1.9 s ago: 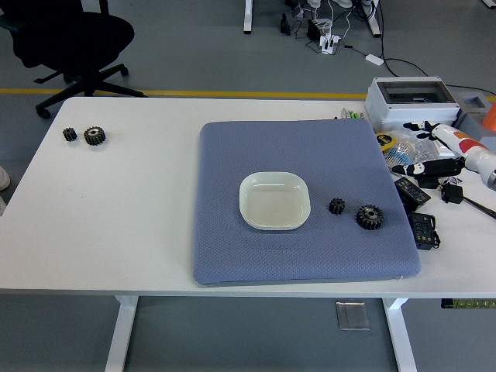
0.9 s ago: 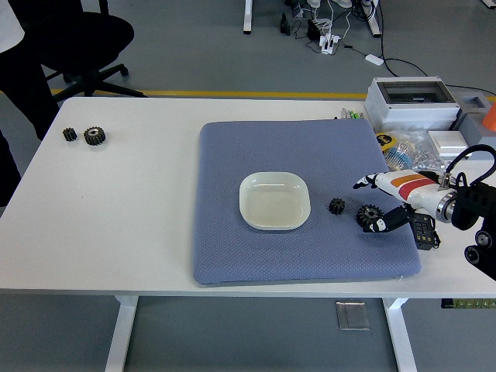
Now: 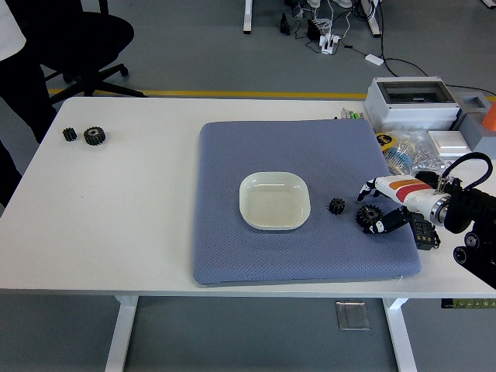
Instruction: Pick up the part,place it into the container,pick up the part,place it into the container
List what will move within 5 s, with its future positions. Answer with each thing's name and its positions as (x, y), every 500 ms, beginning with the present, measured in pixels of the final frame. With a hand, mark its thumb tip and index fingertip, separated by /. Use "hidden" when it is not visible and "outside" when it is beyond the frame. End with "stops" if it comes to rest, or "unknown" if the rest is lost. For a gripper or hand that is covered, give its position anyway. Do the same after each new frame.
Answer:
large black gear: (370, 217) (370, 217) (370, 217) (372, 215) (367, 188) (312, 166) (281, 179) (267, 202) (259, 215) stops
black and white robot hand: (364, 231)/(358, 199) (363, 233)/(360, 205) (363, 232)/(360, 208) (365, 229)/(361, 205) (359, 202)/(357, 179) (304, 181)/(301, 156) (274, 194)/(270, 170) (268, 203)/(262, 167) (292, 192)/(286, 146) (324, 198)/(320, 159) (334, 215)/(333, 189)
human hand, with black watch on the right: outside outside outside (35, 40)/(42, 36) (41, 43)/(50, 49) (43, 49)/(50, 53) (43, 49)/(50, 53) (41, 49)/(48, 53) (40, 49)/(48, 53) (41, 48)/(48, 53) (73, 44)/(79, 49)

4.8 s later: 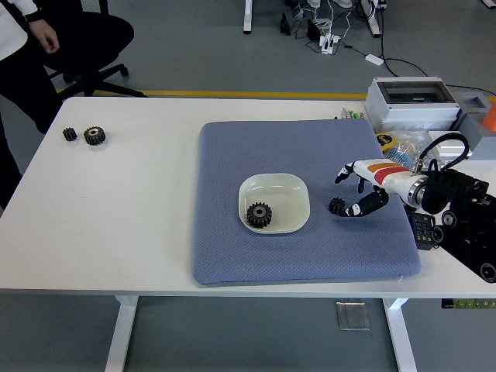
small black gear: (337, 206) (337, 206) (337, 207) (339, 205) (339, 196) (314, 171) (276, 188) (266, 204) stops
black and white robot hand: (338, 213)/(336, 182) (328, 219)/(329, 198) (329, 220)/(330, 201) (335, 213)/(332, 200) (336, 202)/(333, 189) (313, 177)/(309, 164) (276, 195)/(270, 181) (269, 206)/(260, 184) (274, 195)/(264, 155) (328, 139)/(330, 117) (403, 126)/(413, 115)
human hand, with bead bracelet on the left: outside (67, 71)/(73, 81) (157, 95)/(160, 105) (201, 134)/(204, 147) (219, 138)/(219, 154) (211, 130)/(210, 144) (190, 135)/(189, 145) (180, 137)/(180, 147) (161, 95)/(160, 103) outside (14, 22)/(8, 27)
human hand, with black watch on the right: (43, 47)/(49, 52) (118, 40)/(124, 43) (184, 36)/(191, 41) (239, 41)/(244, 47) (294, 60)/(298, 66) (311, 72)/(315, 78) (309, 70)/(313, 76) (306, 72)/(310, 77) (299, 87)/(304, 92) (266, 91)/(274, 98) (150, 83)/(157, 86)

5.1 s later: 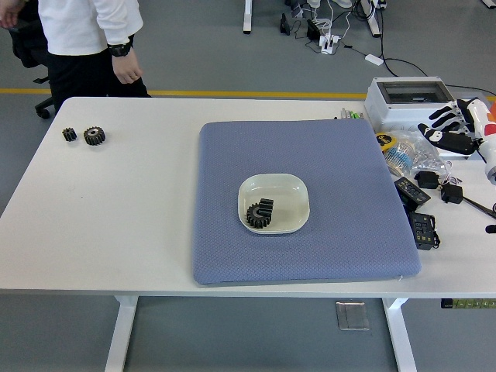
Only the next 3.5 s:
black and white robot hand: (419, 126)/(429, 117) (452, 133)/(454, 137) (469, 141)/(459, 150) (477, 146)/(457, 153) (481, 148)/(454, 153) (491, 147)/(462, 152) (494, 144)/(471, 145) (494, 139)/(476, 139)

